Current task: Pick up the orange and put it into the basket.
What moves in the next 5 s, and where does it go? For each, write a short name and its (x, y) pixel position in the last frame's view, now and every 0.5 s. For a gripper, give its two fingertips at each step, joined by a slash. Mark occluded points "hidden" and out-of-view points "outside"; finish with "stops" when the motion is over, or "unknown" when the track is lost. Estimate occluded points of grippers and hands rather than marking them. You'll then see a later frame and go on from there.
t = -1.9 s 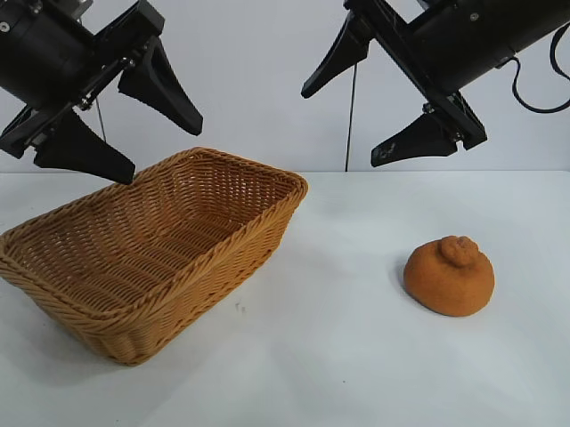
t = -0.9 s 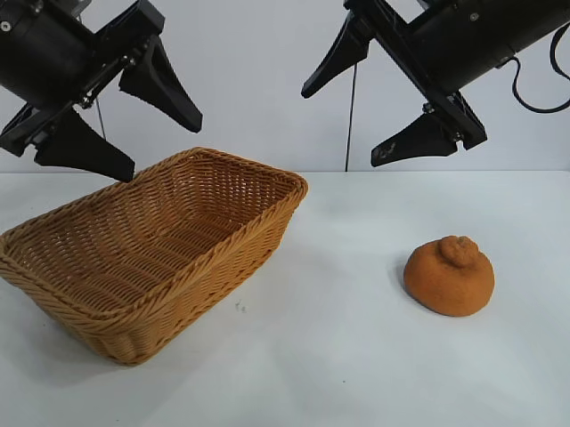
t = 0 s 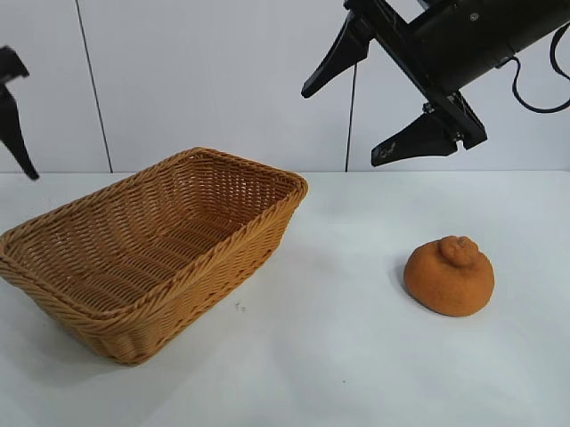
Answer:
wicker basket: (151, 252) (151, 252) (151, 252) (153, 252) (173, 250) (214, 208) (214, 219) (218, 266) (222, 274) stops
robot's left gripper: outside/(17, 194) outside/(42, 235) outside/(50, 262) (22, 352)/(69, 319) (48, 325)/(57, 319) (98, 221)/(105, 217) (104, 226)/(111, 224) (110, 268)/(118, 266) (102, 276)/(140, 266) (41, 155)/(90, 154) outside

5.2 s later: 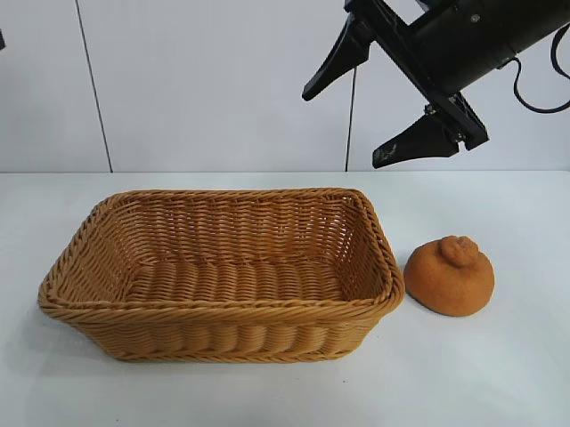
soft orange with knob: (449, 276) (449, 276) (449, 276) (449, 276) (449, 276) (452, 276) (459, 247) (444, 123) (361, 131) (298, 188) (235, 245)
robot's right gripper: (319, 122)/(361, 161) (319, 122)/(361, 161) (319, 123)/(361, 163) (353, 121)/(402, 147) (440, 169)/(497, 182) (417, 266)/(470, 281) (452, 261)/(456, 262) (444, 126)/(448, 127) (326, 109)/(329, 111) (222, 166)/(225, 168) (227, 258)/(231, 258)

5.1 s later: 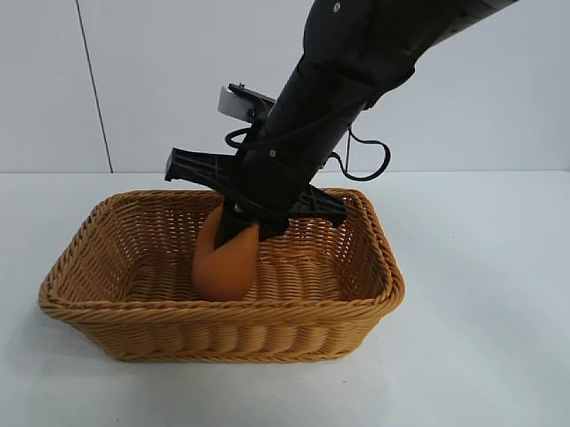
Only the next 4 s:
soft orange with knob: (225, 254) (218, 279) (208, 279) stops
robot's right gripper: (227, 258)/(232, 259) (214, 215)/(271, 226) (353, 133)/(409, 136) (521, 124)/outside (524, 159)/outside outside outside stops

